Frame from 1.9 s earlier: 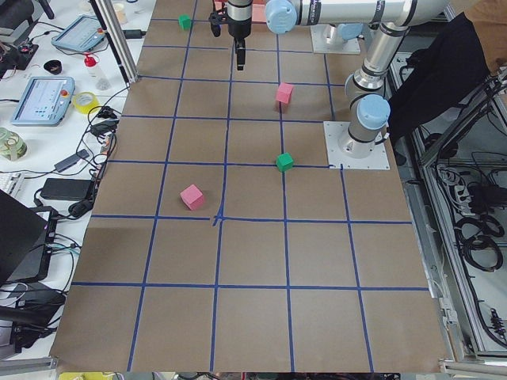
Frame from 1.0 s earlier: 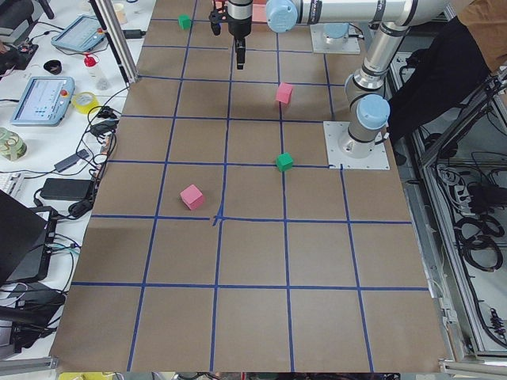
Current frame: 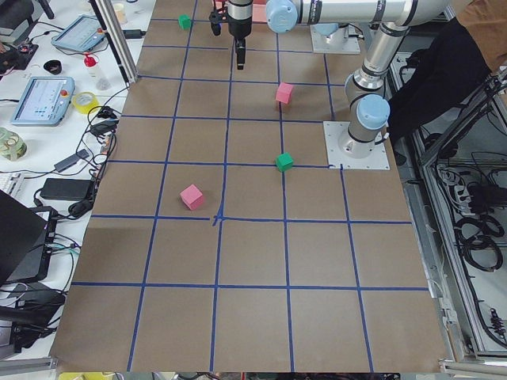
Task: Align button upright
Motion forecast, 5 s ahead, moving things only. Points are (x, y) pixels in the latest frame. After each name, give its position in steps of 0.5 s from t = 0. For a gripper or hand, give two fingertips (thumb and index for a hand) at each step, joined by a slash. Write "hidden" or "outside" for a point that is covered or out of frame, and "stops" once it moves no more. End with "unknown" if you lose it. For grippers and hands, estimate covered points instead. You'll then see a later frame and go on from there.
robot's right gripper: outside outside outside outside (241, 4)/outside (241, 6)/outside (242, 8)/(242, 1) (243, 11)/(243, 4) (244, 12)/(244, 6) (242, 7)/(242, 3) outside

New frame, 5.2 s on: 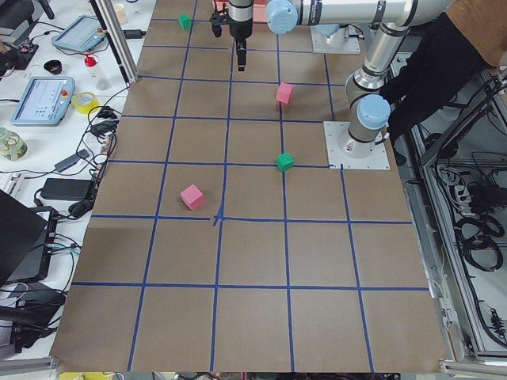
yellow-capped push button: hidden hidden hidden (223, 58) (225, 64) (228, 70) (231, 77) stops
person's hand: outside (481, 37)/(485, 40) (448, 63)/(452, 67) (395, 105)/(399, 110) outside outside outside outside outside outside outside
robot's right gripper: outside outside (215, 22)/(216, 17) (221, 61)/(222, 56) (228, 77)/(229, 72) (231, 82)/(232, 77) (231, 83)/(232, 78) (232, 82)/(233, 72) (232, 80)/(234, 69) (226, 60)/(228, 49) (233, 10)/outside

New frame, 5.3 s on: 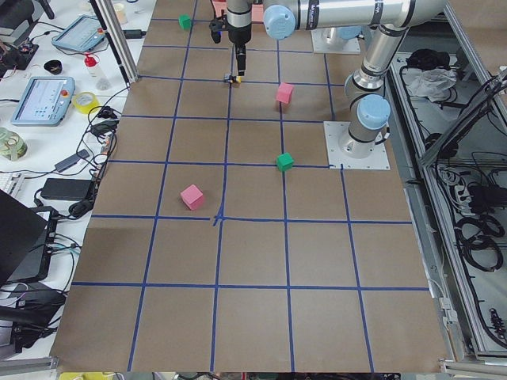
robot's left gripper: (241, 78)/(240, 62) (236, 80)/(236, 64) (235, 81)/(236, 64) (235, 80)/(236, 64) (234, 83)/(235, 68) (235, 86)/(236, 72) (237, 88)/(238, 74) (239, 85)/(239, 75) (239, 82)/(239, 75) (242, 74)/(240, 67) (242, 71)/(238, 64)

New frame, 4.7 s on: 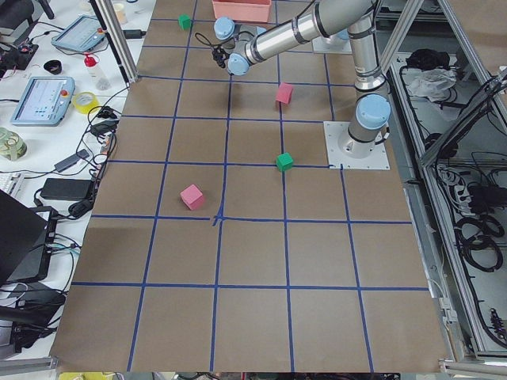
robot's left gripper: (243, 70)/(239, 63) (242, 73)/(239, 66) (246, 71)/(241, 65) (249, 67)/(242, 64) (245, 65)/(237, 62) (246, 65)/(238, 62) (246, 67)/(239, 64) (247, 69)/(239, 66) (247, 69)/(234, 64) (230, 66)/(212, 57) (221, 86)/(211, 71)

